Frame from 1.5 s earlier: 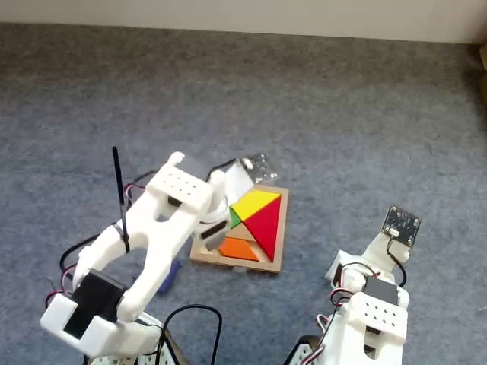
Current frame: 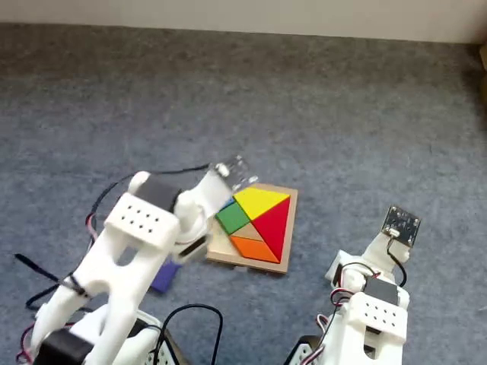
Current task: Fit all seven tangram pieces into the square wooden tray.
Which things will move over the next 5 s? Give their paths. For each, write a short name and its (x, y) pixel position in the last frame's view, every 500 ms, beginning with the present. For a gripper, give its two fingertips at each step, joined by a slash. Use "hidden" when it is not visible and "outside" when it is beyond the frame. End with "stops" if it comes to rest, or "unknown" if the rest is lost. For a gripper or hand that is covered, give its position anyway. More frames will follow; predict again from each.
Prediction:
purple triangle piece: (162, 275) (162, 275) (162, 275) (162, 274) (162, 272) hidden (181, 223) stops
left gripper: (174, 252)/(183, 262) (167, 262)/(177, 275) (160, 271)/(171, 288) (154, 278)/(165, 296) (153, 270)/(160, 282) (154, 250)/(162, 261) (173, 225)/(181, 239) (180, 219)/(188, 235) (178, 214)/(187, 229) (171, 204)/(180, 216) (167, 211)/(183, 227)

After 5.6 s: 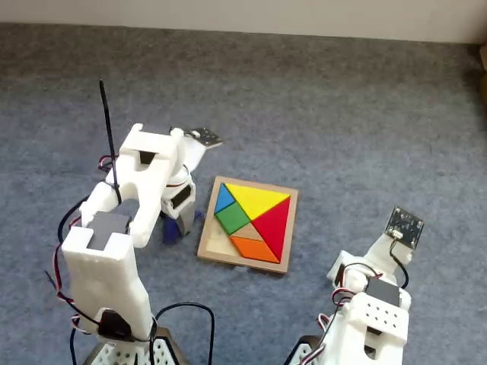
purple triangle piece: (178, 226) (181, 227) (184, 229) (186, 230) (186, 229) (181, 225) (176, 221) (168, 220) (167, 222) (165, 228) (163, 234)
square wooden tray with tangram pieces: (250, 224) (250, 224) (250, 224) (250, 224) (250, 224) (243, 224) (235, 224) (230, 224) (231, 224) (233, 225) (234, 225)
left gripper: (166, 217)/(185, 236) (173, 220)/(188, 236) (180, 223)/(191, 236) (186, 225)/(196, 237) (187, 225)/(203, 243) (182, 218)/(199, 236) (177, 210)/(192, 226) (157, 206)/(170, 218) (159, 212)/(171, 226) (168, 222)/(179, 236) (168, 223)/(178, 236)

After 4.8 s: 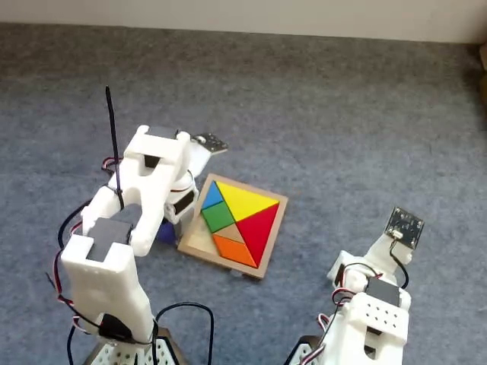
purple triangle piece: (166, 230) (158, 239) (150, 249) (145, 254) (145, 254) (145, 254) hidden (133, 243) (133, 243) (132, 242) hidden
left gripper: (169, 224)/(180, 238) (167, 223)/(177, 234) (166, 222)/(174, 230) (159, 228)/(167, 237) (144, 246)/(156, 260) (134, 256)/(148, 272) (133, 253)/(145, 267) (131, 235)/(140, 245) (128, 227)/(144, 239) (129, 233)/(147, 248) (151, 234)/(165, 248)

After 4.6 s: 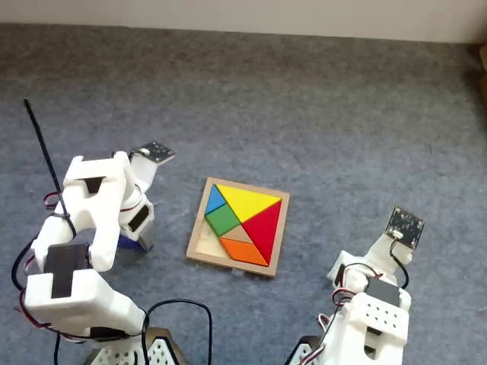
purple triangle piece: (132, 242) hidden hidden hidden (212, 239) (210, 236) (210, 236) (205, 242) stops
left gripper: (129, 234)/(147, 250) (156, 234)/(169, 248) (183, 234)/(192, 246) (200, 236)/(208, 251) (213, 233)/(228, 249) (209, 195)/(222, 209) (211, 204)/(220, 214) (234, 235)/(241, 243) (232, 230)/(239, 237) (167, 237)/(173, 244) (174, 245)/(180, 251)

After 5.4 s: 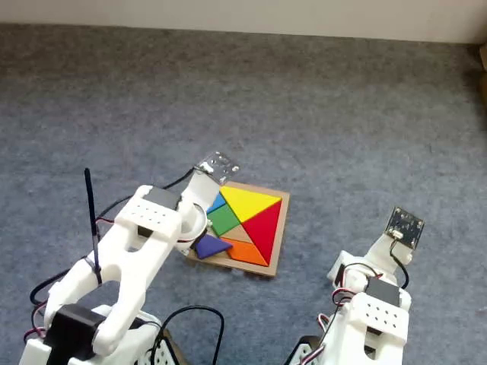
left gripper: (186, 244)/(192, 251) (194, 245)/(200, 252) (203, 252)/(209, 260) (208, 257)/(214, 264) (208, 258)/(215, 265) (205, 257)/(211, 263) (205, 254)/(211, 261) (206, 250)/(212, 257) (208, 246)/(215, 252) (201, 250)/(207, 258) (208, 238)/(215, 244)

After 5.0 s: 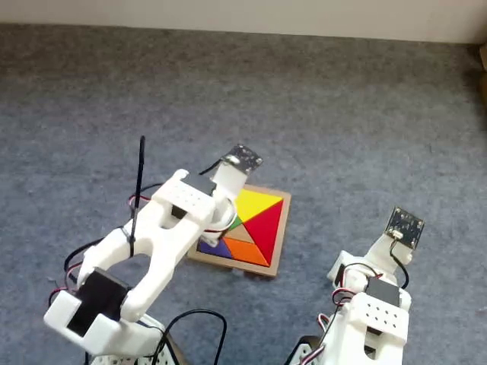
purple triangle piece: (211, 245) (211, 245) hidden (210, 244) (205, 243) (205, 243) (205, 243) (197, 248) (197, 248) hidden (197, 248)
square wooden tray with tangram pieces: (240, 226) (240, 226) (240, 226) (239, 226) (234, 224) (234, 224) (234, 224) (221, 223) stops
left gripper: (208, 238)/(215, 244) (239, 250)/(245, 257) (262, 250)/(269, 257) (277, 233)/(284, 240) (248, 197)/(256, 202) (270, 233)/(277, 239) (278, 224)/(285, 229) (257, 199)/(265, 204) (234, 219)/(241, 224) (199, 263)/(207, 269) (190, 278)/(197, 284)

